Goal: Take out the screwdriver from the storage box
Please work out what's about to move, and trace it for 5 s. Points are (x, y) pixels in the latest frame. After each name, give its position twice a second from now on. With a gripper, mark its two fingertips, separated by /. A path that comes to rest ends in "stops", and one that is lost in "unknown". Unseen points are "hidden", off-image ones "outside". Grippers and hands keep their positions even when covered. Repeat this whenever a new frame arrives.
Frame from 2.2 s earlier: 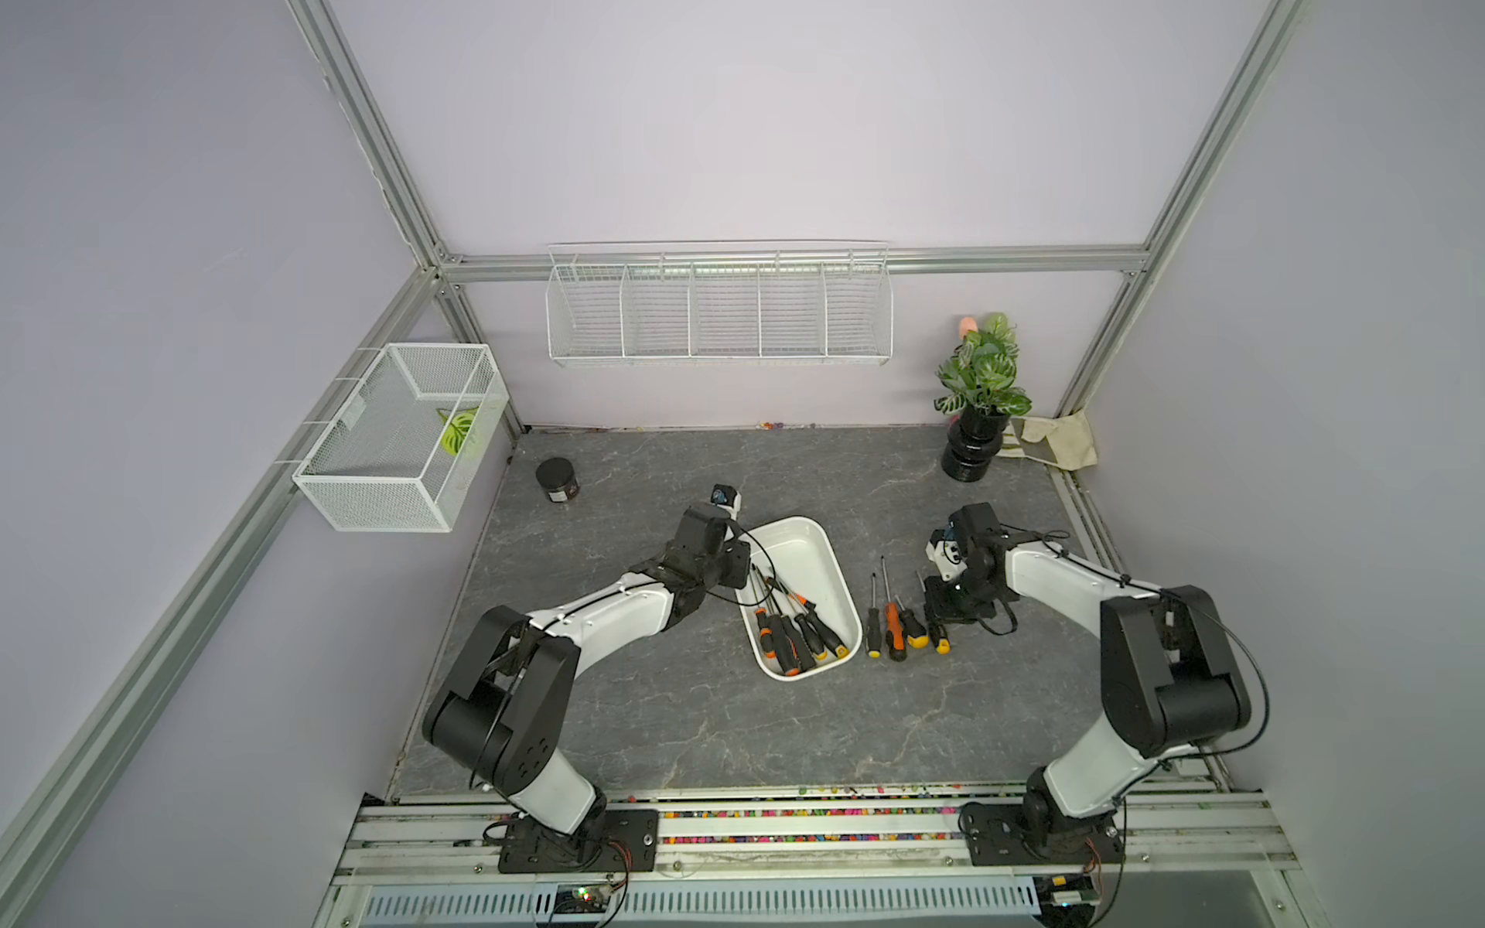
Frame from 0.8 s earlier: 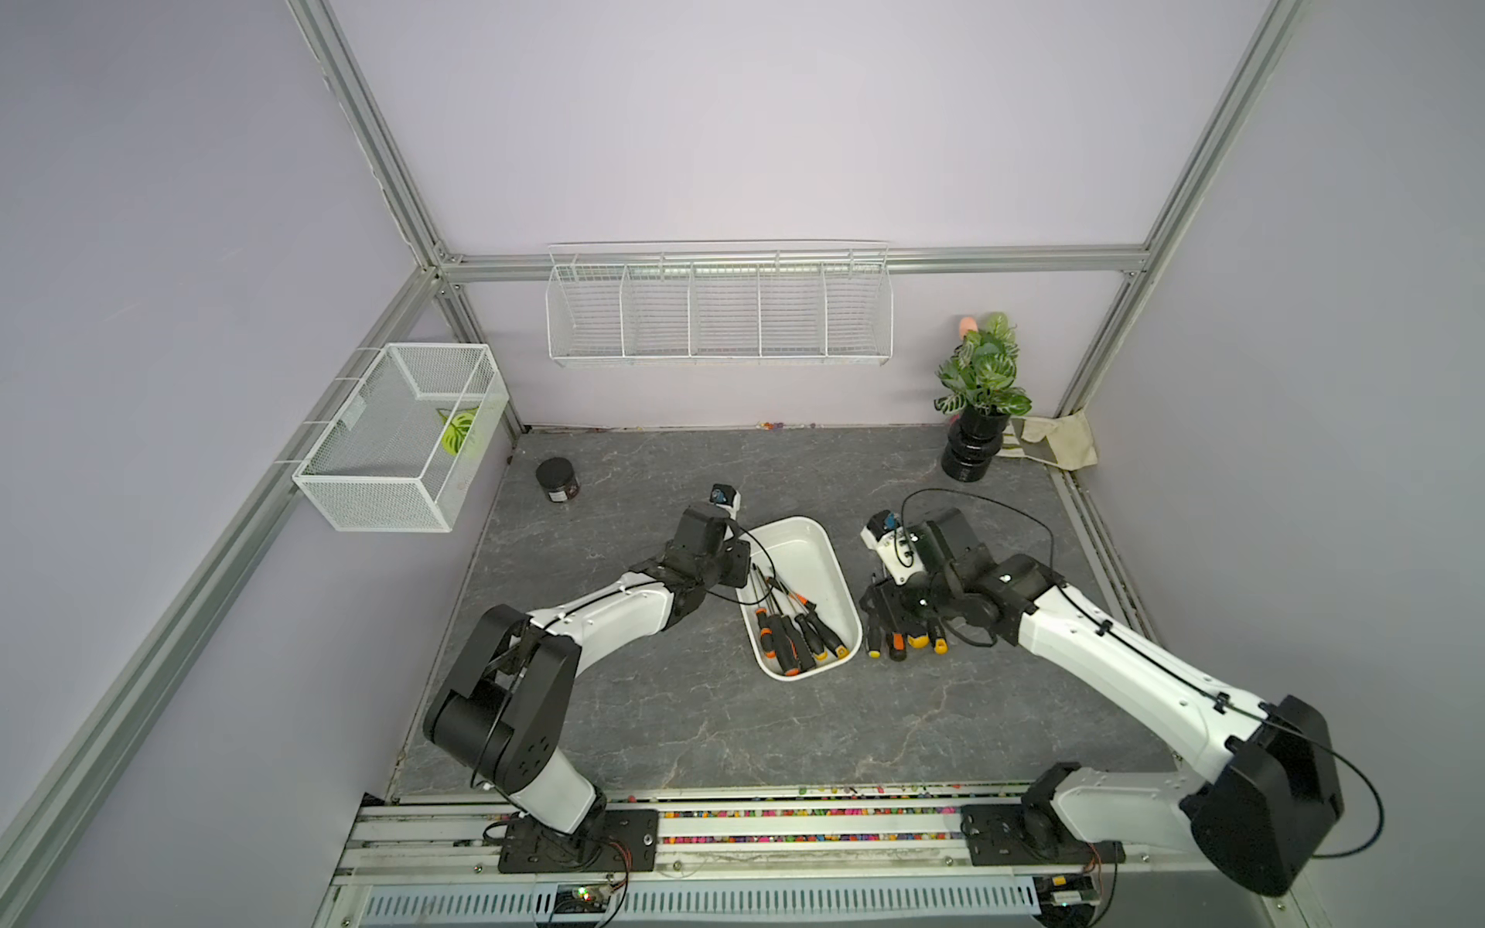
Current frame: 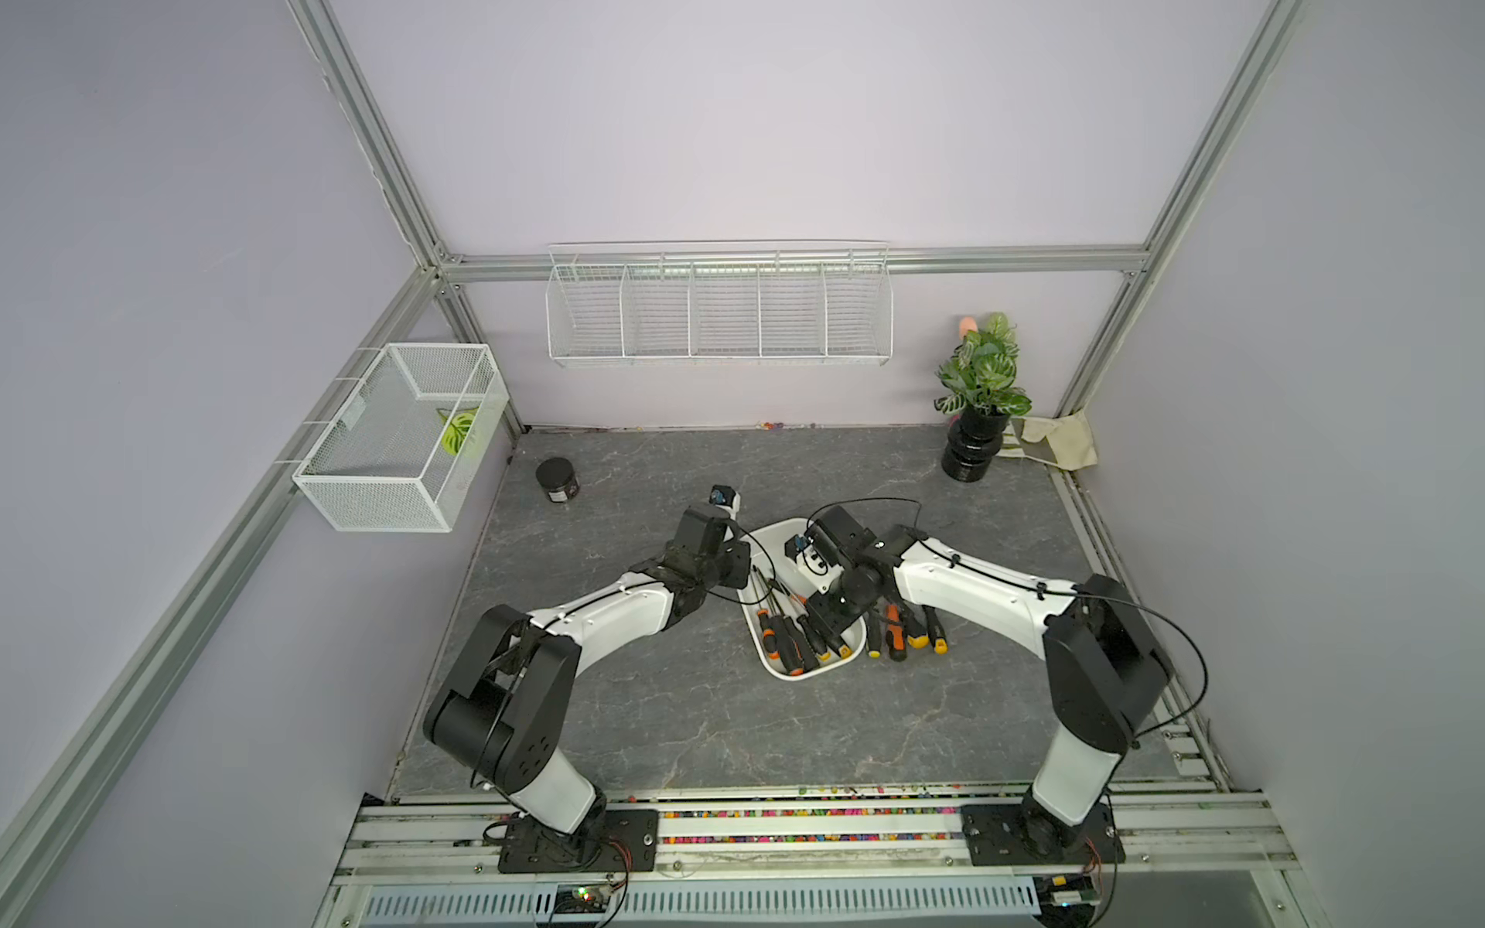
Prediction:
black screwdriver with yellow cap: (826, 624) (827, 624) (828, 623) (828, 615) (833, 610) (863, 599) (920, 589) (948, 592) (950, 603) stops
robot's right gripper: (814, 625)/(832, 609) (815, 632)/(832, 615) (817, 629)/(830, 615) (819, 624)/(826, 616) (816, 613)/(824, 605) (850, 599)/(859, 594) (922, 588)/(932, 585) (941, 593)/(951, 591) (947, 609)/(957, 608) stops

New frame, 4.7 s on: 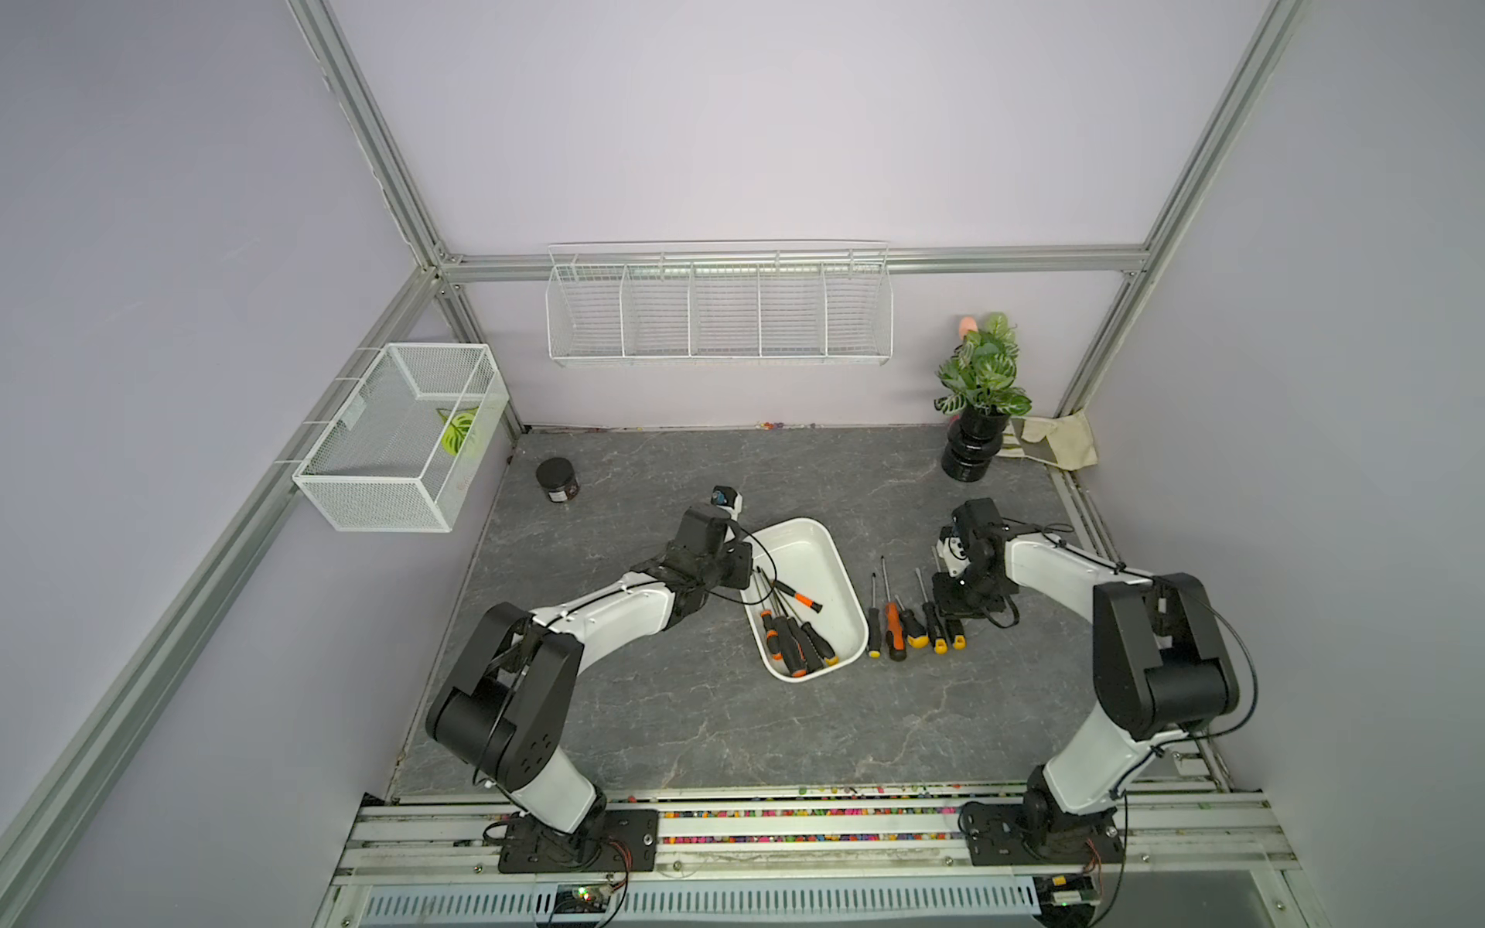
small orange and black screwdriver: (796, 594) (796, 594) (796, 594) (796, 594) (796, 594) (796, 594) (796, 594) (797, 593) (801, 587) (817, 581) (878, 577)
robot's right gripper: (941, 613)/(952, 613) (935, 614)/(954, 614) (940, 594)/(960, 593) (850, 610)/(867, 600) (805, 616)/(819, 604) (792, 608)/(804, 598) (790, 602)/(802, 592) (794, 598)/(798, 593) (797, 597)/(801, 594) (816, 590)/(820, 587) (880, 575)/(885, 572)

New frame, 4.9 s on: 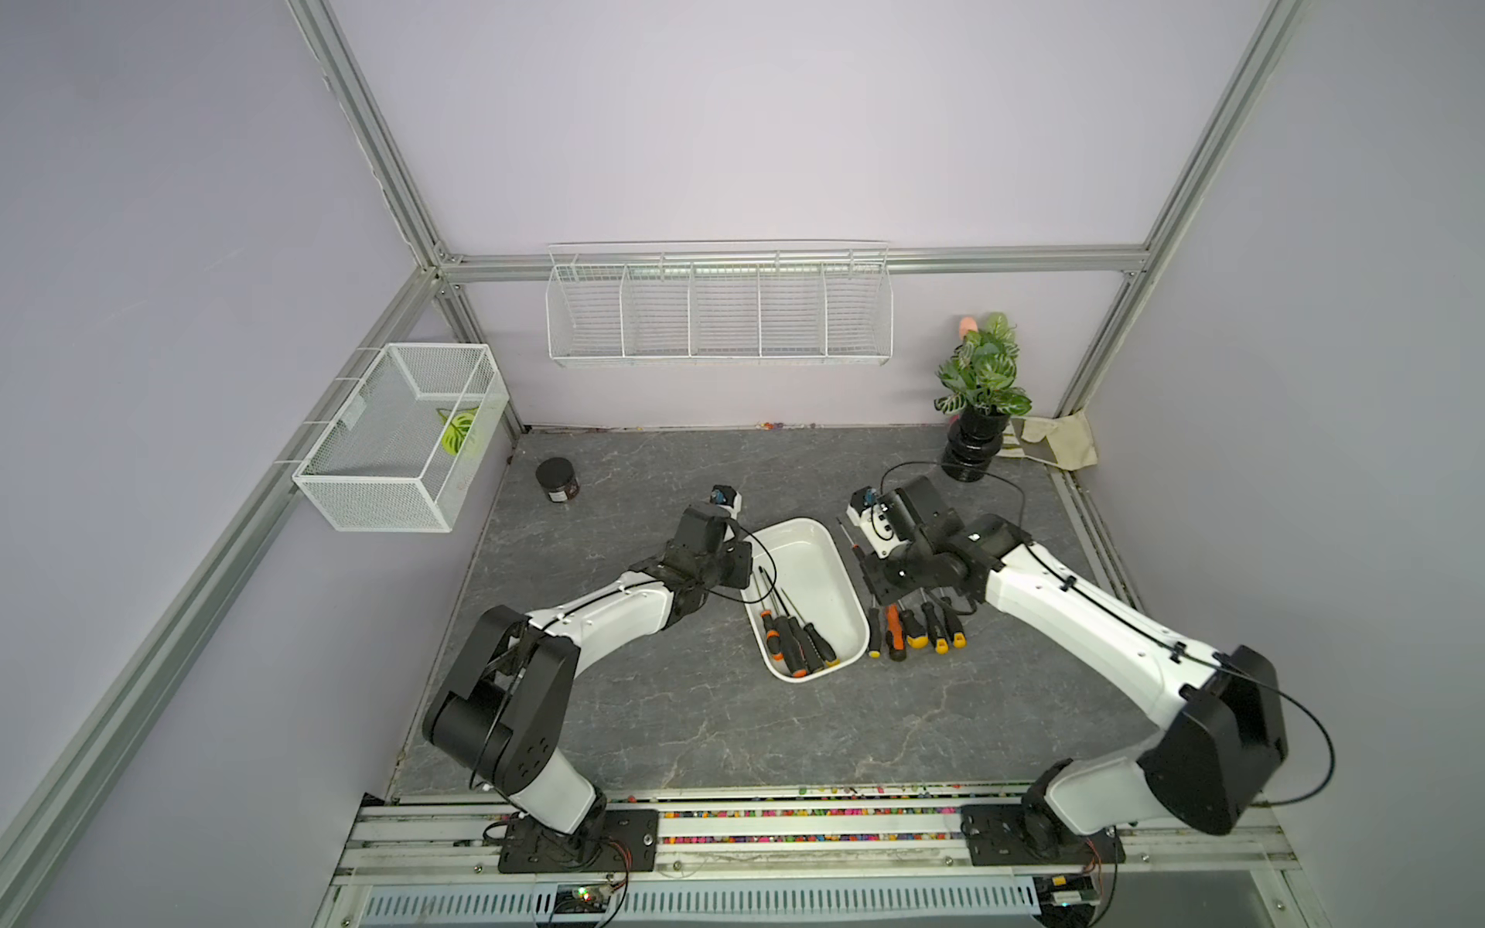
small orange and black screwdriver: (870, 575) (933, 587) (956, 594) (965, 603) stops
robot's right gripper: (868, 576)/(873, 573) (936, 602)/(941, 600) (956, 604)/(961, 603) (965, 613)/(971, 612) (962, 618)/(972, 616) (957, 617)/(976, 614) (928, 593)/(947, 588) (838, 607)/(856, 595) (804, 637)/(820, 624) stops

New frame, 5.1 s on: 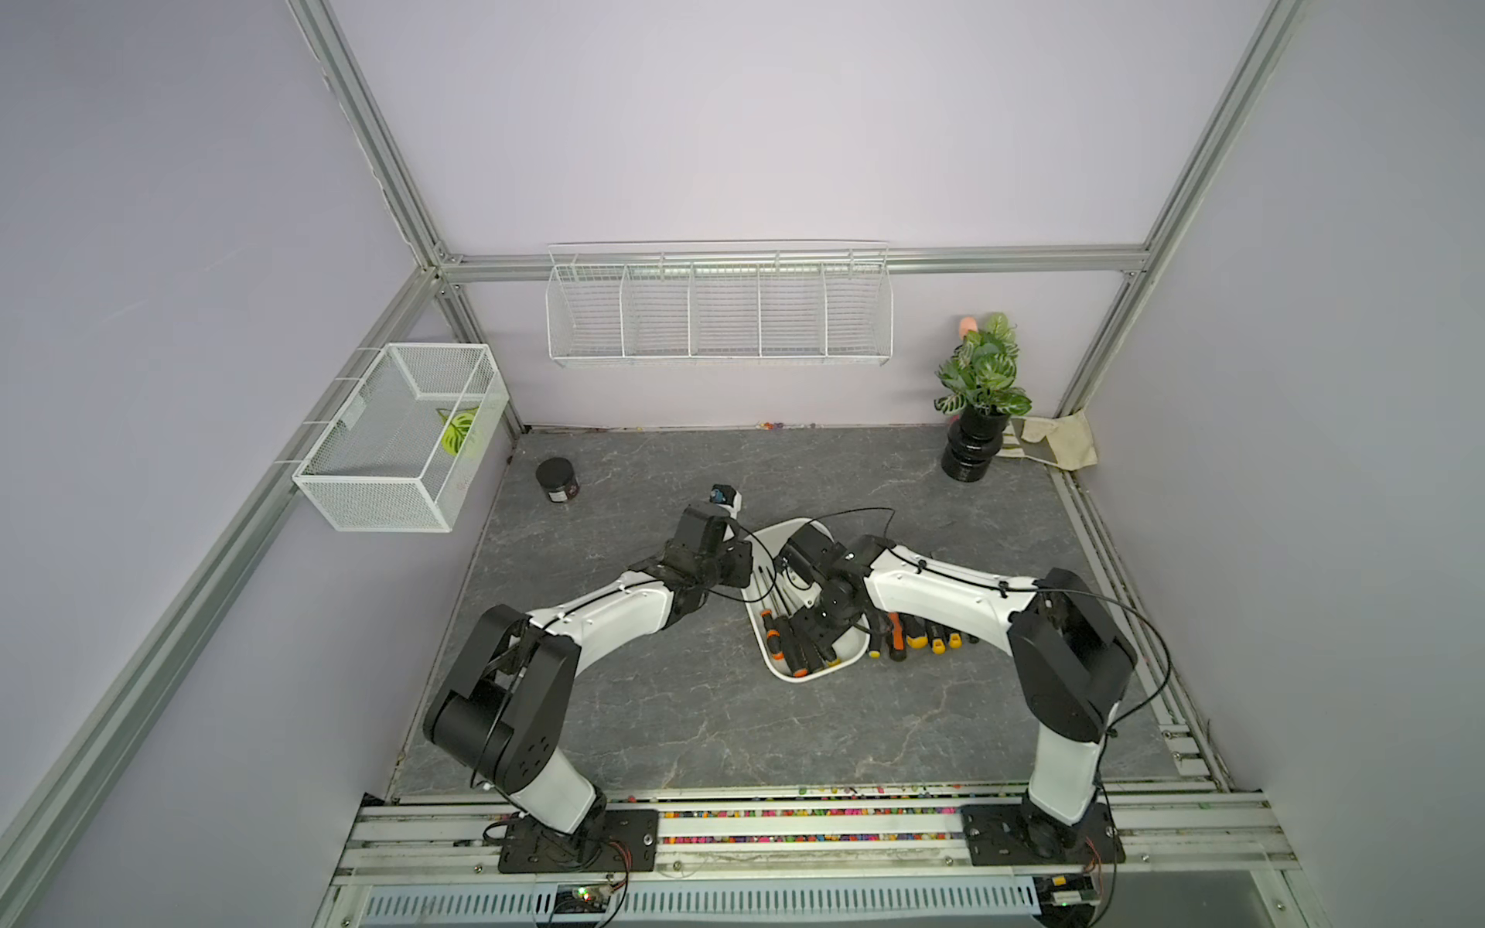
long black screwdriver with yellow cap: (807, 629) (807, 629) (810, 629) (814, 625) (819, 622) (825, 622) (826, 622) (846, 603) (890, 578) (959, 574) (975, 583)
robot's right gripper: (813, 636)/(826, 624) (813, 636)/(825, 625) (815, 637)/(826, 627) (817, 636)/(830, 624) (822, 632)/(836, 620) (825, 637)/(837, 626) (829, 635)/(837, 628) (838, 616)/(846, 610) (886, 579)/(895, 576) (961, 583)/(972, 581) (985, 590)/(996, 589)

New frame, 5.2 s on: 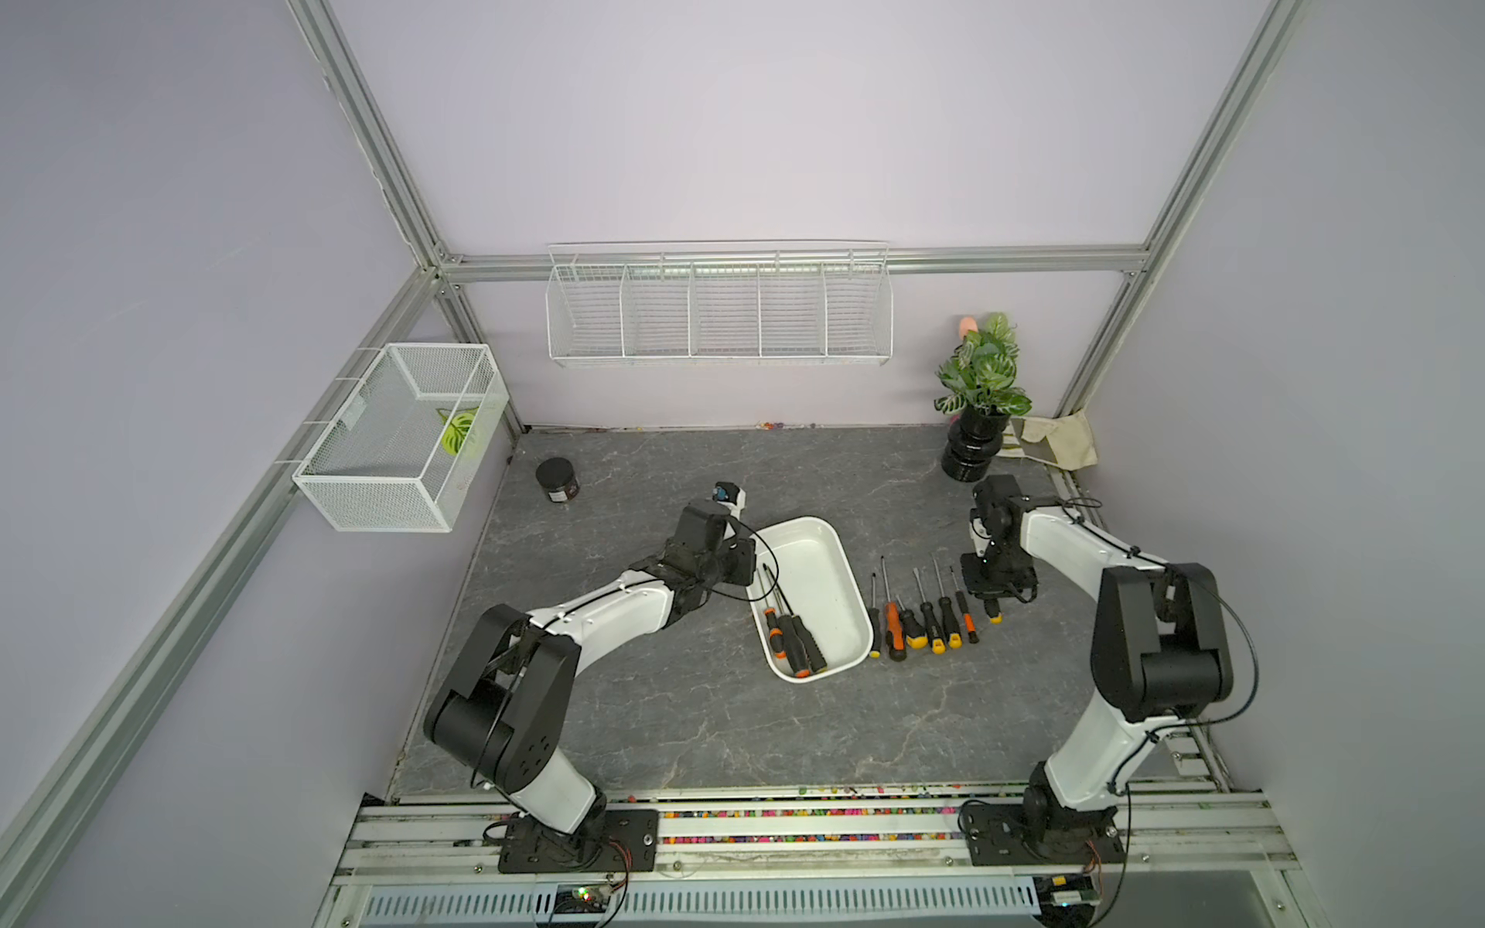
robot's right gripper: (982, 595)/(993, 594) (977, 606)/(987, 606) (976, 608)/(987, 607) (972, 603)/(993, 602) (949, 593)/(972, 590) (837, 609)/(857, 597) (796, 644)/(815, 632) (790, 643)/(809, 631) (781, 639)/(799, 628) (770, 639)/(788, 629) (771, 636)/(784, 629)

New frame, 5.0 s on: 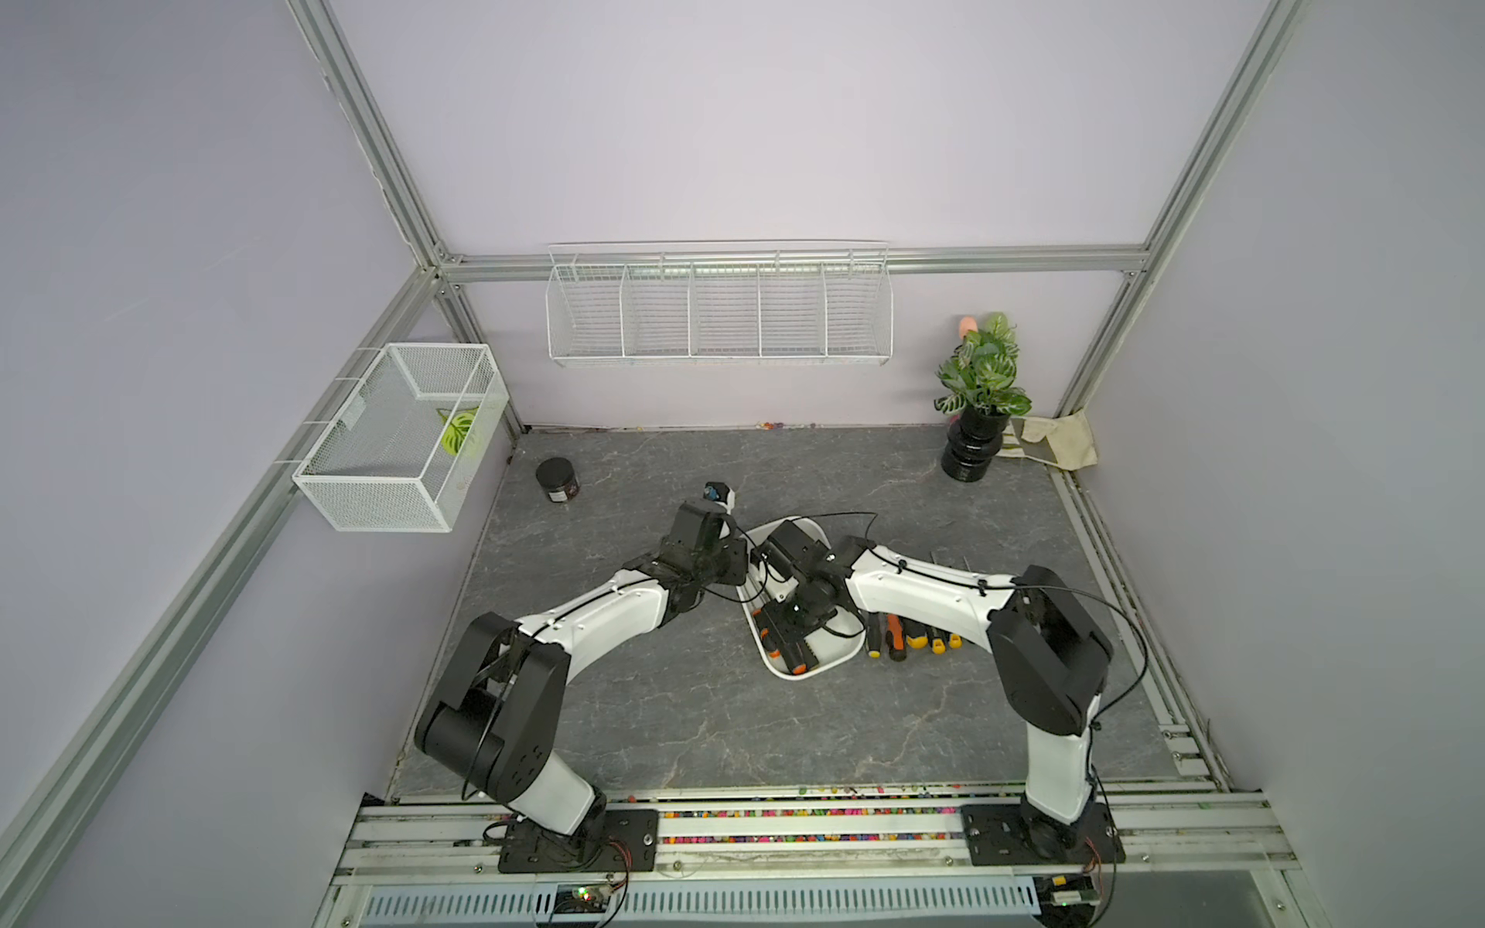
black screwdriver with orange cap: (784, 636) (790, 631) (803, 623) (855, 601) (908, 579) (978, 569) (1005, 582) stops
robot's right gripper: (771, 637)/(785, 629) (773, 634)/(783, 628) (788, 619)/(798, 614) (795, 610)/(805, 606) (875, 591)/(885, 587) (980, 574)/(992, 574) (1001, 580)/(1013, 579) (1004, 590)/(1016, 590) (999, 591)/(1011, 590) stops

